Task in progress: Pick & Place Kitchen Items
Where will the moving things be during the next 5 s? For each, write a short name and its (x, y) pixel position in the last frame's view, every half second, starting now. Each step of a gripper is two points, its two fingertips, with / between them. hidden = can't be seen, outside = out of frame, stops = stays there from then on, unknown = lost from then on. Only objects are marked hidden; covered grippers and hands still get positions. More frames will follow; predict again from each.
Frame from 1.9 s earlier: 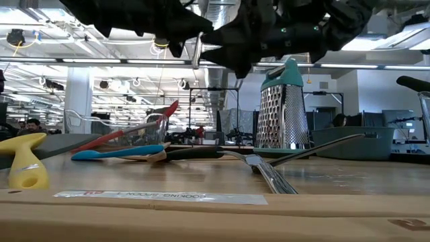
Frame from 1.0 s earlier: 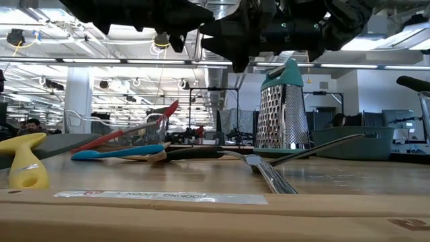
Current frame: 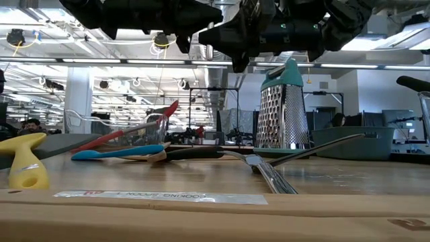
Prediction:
slim silver cutlery piece: (210, 29) (210, 29) (210, 29) (223, 22) (281, 19) (322, 45) (334, 82) (332, 104) (333, 118) (336, 130) (339, 138)
grey-green plastic basket: (353, 143) (353, 143) (353, 143) (353, 143) (353, 143) (353, 143) (353, 143) (353, 143) (353, 143) (358, 142) (365, 141)
robot's left gripper: (221, 13)/(221, 13) (221, 15)/(221, 12) (220, 15)/(219, 4) outside (179, 3)/outside stops
robot's right gripper: (199, 36)/(199, 38) (199, 36)/(199, 37) (199, 36)/(199, 37) (211, 39)/(211, 39) (279, 33)/(280, 33) (337, 70)/(338, 70) (345, 99)/(346, 99) (353, 118)/(353, 118) (361, 133)/(361, 132) (368, 143)/(369, 142) (366, 145)/(370, 141)

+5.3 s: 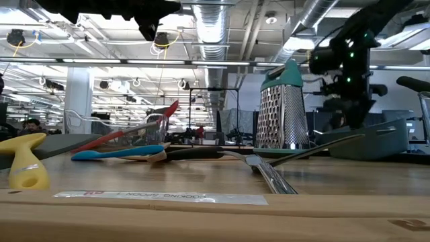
grey-green plastic basket: (365, 141) (365, 141) (365, 141) (363, 141) (357, 141) (351, 141) (345, 143) stops
steel grater with teal handle: (282, 111) (282, 111) (282, 111) (281, 111) (278, 111) (275, 111) (272, 111) stops
robot's right gripper: (352, 128)/(356, 126) (360, 111)/(360, 111) (366, 114)/(366, 114) (348, 131)/(348, 131) (330, 140)/(330, 140) (322, 139)/(322, 139) (327, 136)/(327, 136) (332, 91)/(332, 91) (323, 30)/(323, 30) outside (281, 32)/(281, 32)

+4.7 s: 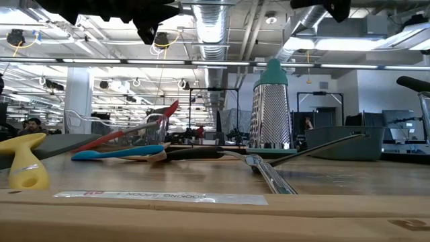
robot's left gripper: (178, 8)/outside (177, 11)/(174, 1) (176, 9)/outside outside outside outside outside (229, 46)/(229, 45) (262, 109)/(262, 109) (279, 121)/(279, 121) (297, 170)/(297, 170)
robot's right gripper: (291, 6)/(291, 6) (277, 43)/(277, 43) (256, 20)/(256, 20) (258, 35)/(258, 35) (268, 25)/(268, 25) (299, 15)/(299, 15) (310, 10)/(310, 10) (293, 19)/(293, 19) outside (285, 3)/(285, 3) (283, 7)/(283, 7)

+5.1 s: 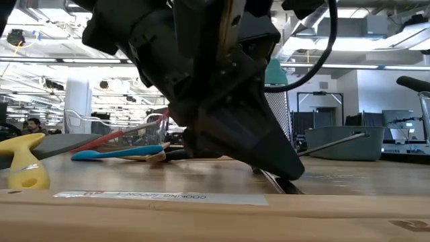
silver table knife: (275, 177) (249, 173) (241, 172) stops
robot's left gripper: (298, 177)/(298, 177) (289, 179)/(289, 179) (284, 132)/(284, 132) (255, 44)/(255, 44) (258, 29)/(258, 29) (256, 59)/(256, 58) (277, 40)/(277, 39) (276, 96)/(276, 96) (269, 108)/(274, 105) (237, 147)/(262, 139) (234, 169)/(263, 160)
robot's right gripper: (283, 7)/(283, 7) (284, 8)/(284, 8) (291, 17)/(291, 17) (294, 17)/(294, 17) outside outside outside outside outside stops

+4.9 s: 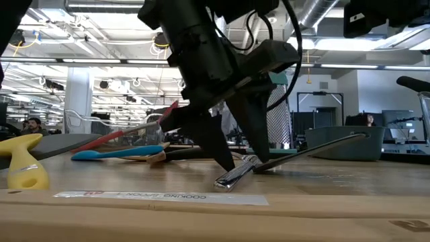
silver table knife: (238, 172) (238, 172) (237, 172) (224, 167) (226, 144) (232, 71) (247, 17) (266, 5) stops
robot's left gripper: (235, 167)/(266, 158) (232, 179)/(254, 173) (248, 171)/(261, 166) (244, 177)/(245, 177) (250, 141)/(250, 141) (257, 63)/(257, 63) outside outside outside stops
robot's right gripper: outside outside outside outside outside outside outside outside outside/(305, 3) outside/(286, 12) outside

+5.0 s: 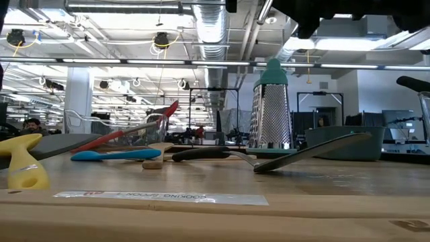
silver table knife: (267, 5) (267, 6) (266, 7) (265, 8) (267, 6) (288, 15) (309, 45) (328, 80) (336, 109) (336, 133) hidden
robot's right gripper: outside outside outside outside outside (276, 17)/(277, 17) (308, 48)/(308, 48) (328, 93)/(329, 93) (335, 131)/(336, 131) (340, 146)/(342, 146) (330, 129)/(333, 128)

